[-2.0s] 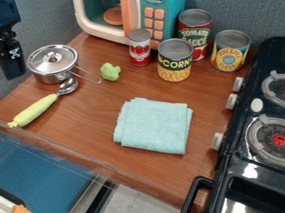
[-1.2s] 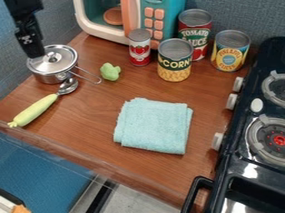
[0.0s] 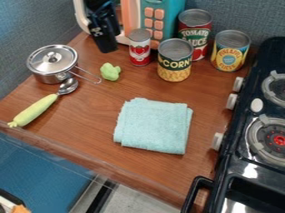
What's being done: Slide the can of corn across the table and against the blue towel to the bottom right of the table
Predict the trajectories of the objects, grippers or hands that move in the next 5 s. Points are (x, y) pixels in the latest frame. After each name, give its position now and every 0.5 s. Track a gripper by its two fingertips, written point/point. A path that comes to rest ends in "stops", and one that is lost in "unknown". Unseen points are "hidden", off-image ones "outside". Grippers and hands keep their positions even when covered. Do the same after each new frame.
can of corn: (175, 60) (175, 60) (175, 60) (175, 60) (175, 60) (175, 60) (175, 60) (175, 60) (173, 62) (171, 63) (170, 64)
black robot gripper: (109, 51)/(114, 35) (145, 51)/(132, 38) (166, 46)/(147, 35) (183, 46)/(161, 36) (183, 48)/(172, 44) (178, 44)/(174, 43) (173, 47)/(168, 45) (171, 52)/(166, 50) (169, 53)/(164, 52) (166, 54)/(162, 53) (164, 56)/(160, 55)

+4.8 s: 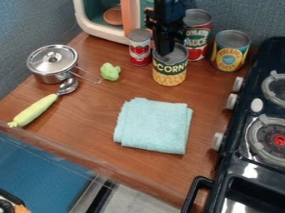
can of corn: (170, 64) (169, 64) (167, 63) (167, 63) (167, 63) (167, 63) (167, 65) (165, 69) (163, 72) (157, 79) (150, 88)
light blue towel: (153, 126) (153, 126) (153, 126) (153, 126) (153, 126) (153, 126) (153, 126) (153, 126) (153, 126) (153, 129) (153, 137)
black robot gripper: (165, 55)/(161, 54) (162, 58)/(158, 56) (160, 60)/(155, 59) (164, 50)/(160, 48) (167, 46)/(163, 44) (167, 50)/(163, 49) (166, 54)/(161, 53) (162, 58)/(157, 57) (159, 62)/(154, 61) (152, 69)/(146, 68) (144, 78)/(139, 76)

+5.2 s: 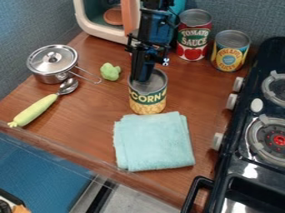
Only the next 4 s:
can of corn: (147, 92) (144, 102) (138, 113) (134, 122) (132, 125) (130, 128) stops
light blue towel: (153, 141) (155, 152) (158, 156) (160, 158) stops
black robot gripper: (141, 81)/(136, 80) (136, 91)/(131, 90) (130, 104)/(124, 102) (125, 112)/(119, 110) (128, 102)/(122, 101) (131, 92)/(125, 91) (128, 87)/(124, 85) (124, 83)/(121, 79) (120, 79)/(118, 74)

